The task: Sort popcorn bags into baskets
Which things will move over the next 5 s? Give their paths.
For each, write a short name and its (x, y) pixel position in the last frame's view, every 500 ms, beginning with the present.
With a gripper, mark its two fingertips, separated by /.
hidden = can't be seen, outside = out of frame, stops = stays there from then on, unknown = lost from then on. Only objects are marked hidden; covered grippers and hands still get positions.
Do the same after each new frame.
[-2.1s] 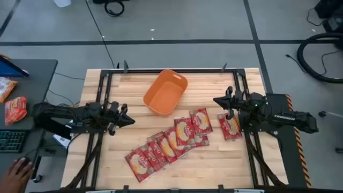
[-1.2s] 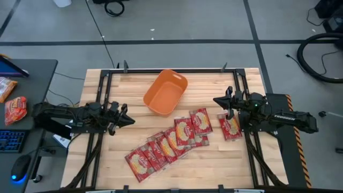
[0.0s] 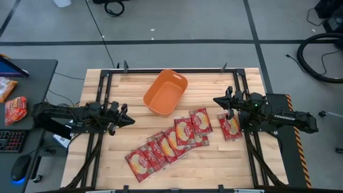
robot's left gripper: (135, 122)/(135, 123) (135, 122)/(135, 123) (134, 112)/(134, 113) (130, 106)/(130, 108) (129, 105)/(129, 107) (131, 109)/(131, 110) stops
robot's right gripper: (213, 99)/(213, 98) (213, 99)/(213, 98) (218, 93)/(218, 92) (213, 98)/(213, 98) (209, 111)/(209, 111) (214, 125)/(215, 122) (213, 131)/(213, 128) (215, 136)/(214, 131) (217, 135)/(215, 127) (211, 134)/(210, 128) (206, 131)/(205, 127)

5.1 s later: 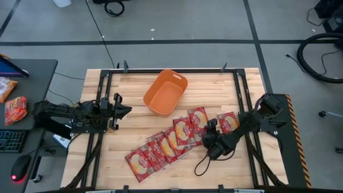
red popcorn bag: (199, 120) (197, 118) (189, 106) (175, 92) hidden (165, 100) stops
robot's left gripper: (132, 108)/(132, 109) (132, 108)/(132, 109) (132, 108)/(132, 109) (132, 106)/(132, 107) (133, 105)/(133, 107) (137, 106)/(137, 108) (148, 108)/(148, 110) stops
robot's right gripper: (205, 130)/(205, 127) (204, 126)/(204, 125) (194, 108)/(194, 107) (178, 95)/(179, 94) (171, 95)/(172, 93) (172, 101)/(173, 96) (185, 127)/(183, 121) (187, 146)/(185, 140) (187, 149)/(185, 142) (187, 146)/(185, 139) (189, 139)/(188, 137)

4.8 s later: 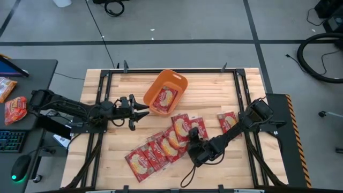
red popcorn bag: (182, 128) (182, 128) (184, 125) (181, 100) (174, 93) (170, 84) (171, 84) (168, 93) (166, 98) stops
robot's right gripper: (189, 141)/(188, 137) (186, 138)/(186, 137) (186, 122)/(186, 122) (185, 93)/(185, 93) (179, 81)/(179, 81) (177, 75)/(177, 75) (178, 78)/(178, 78) (172, 89)/(172, 89) (167, 99)/(167, 98) (171, 117)/(171, 113) (174, 138)/(173, 130)

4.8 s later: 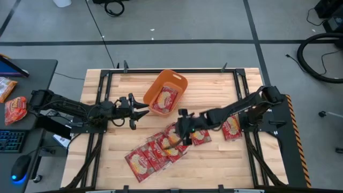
red popcorn bag: (177, 137) (177, 137) (178, 136) (182, 132) (187, 129) (192, 128) (192, 128) (192, 127) (192, 125) (191, 122) (189, 118)
red popcorn bag: (198, 130) (198, 130) (199, 130) (201, 128) (206, 123) (209, 120) (209, 119) (210, 118) (210, 116) (211, 112) (212, 110)
red popcorn bag: (169, 147) (169, 147) (170, 146) (172, 143) (174, 142) stops
robot's right gripper: (173, 132)/(172, 126) (171, 144)/(171, 136) (172, 146)/(173, 138) (177, 141)/(177, 137) (181, 137)/(181, 137) (194, 136)/(194, 136) (195, 141)/(195, 137) (197, 145)/(197, 137) (199, 138)/(199, 134) (199, 132)/(199, 131) (197, 119)/(197, 119)

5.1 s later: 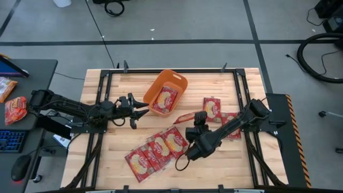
red popcorn bag: (188, 117) (189, 96) (173, 99) (168, 97) (165, 96) stops
red popcorn bag: (212, 110) (212, 110) (212, 110) (212, 110) (212, 110) (212, 110) (212, 110) (211, 110) (206, 116) (199, 124) (192, 131)
robot's right gripper: (196, 117)/(196, 117) (195, 95)/(195, 95) (179, 93)/(179, 93) (170, 87)/(170, 87) (181, 88)/(180, 85) (189, 98)/(189, 94) (204, 113)/(206, 107) (214, 108)/(216, 103) (192, 130)/(191, 124) (202, 136)/(202, 130) (207, 143)/(205, 137)

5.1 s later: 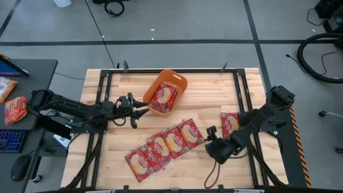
red popcorn bag: (191, 133) (191, 133) (191, 133) (188, 130) (185, 123) (183, 106) (173, 89) (169, 89) (166, 93) (164, 96) (165, 96)
robot's left gripper: (149, 104)/(150, 109) (149, 104)/(150, 109) (149, 104)/(150, 109) (149, 104)/(150, 109) (149, 104)/(150, 109) (149, 104)/(150, 109) (149, 104)/(150, 109) (149, 104)/(150, 109) (149, 104)/(150, 109) (149, 105)/(150, 110) (160, 125)/(159, 131)
robot's right gripper: (206, 146)/(204, 141) (203, 146)/(201, 141) (203, 143)/(201, 138) (199, 141)/(199, 140) (193, 126)/(193, 126) (187, 98)/(187, 98) (180, 79)/(180, 79) (174, 80)/(174, 80) (161, 103)/(161, 102) (165, 105)/(165, 99) (180, 112)/(180, 106)

